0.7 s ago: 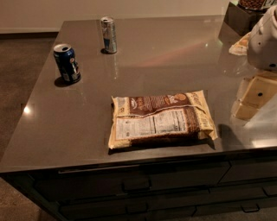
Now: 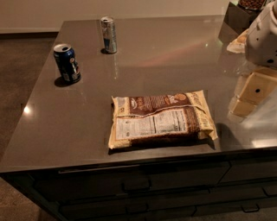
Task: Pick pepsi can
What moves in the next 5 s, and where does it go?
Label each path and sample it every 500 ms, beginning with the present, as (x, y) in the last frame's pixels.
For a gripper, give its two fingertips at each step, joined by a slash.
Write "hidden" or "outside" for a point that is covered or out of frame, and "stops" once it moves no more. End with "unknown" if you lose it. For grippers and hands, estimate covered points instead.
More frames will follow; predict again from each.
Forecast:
blue Pepsi can: (68, 63) (68, 63) (68, 63) (68, 63) (68, 63) (68, 63) (68, 63) (68, 63) (67, 64) (68, 61) (72, 53)
robot gripper with beige fingers: (234, 118)/(228, 49) (207, 98)/(206, 36) (180, 78)/(184, 23) (141, 70)/(150, 23) (110, 70)/(122, 28) (86, 70)/(99, 32) (68, 71)/(82, 36) (57, 74)/(71, 39) (58, 70)/(68, 46) (64, 63)/(69, 49) (69, 55)/(74, 42)

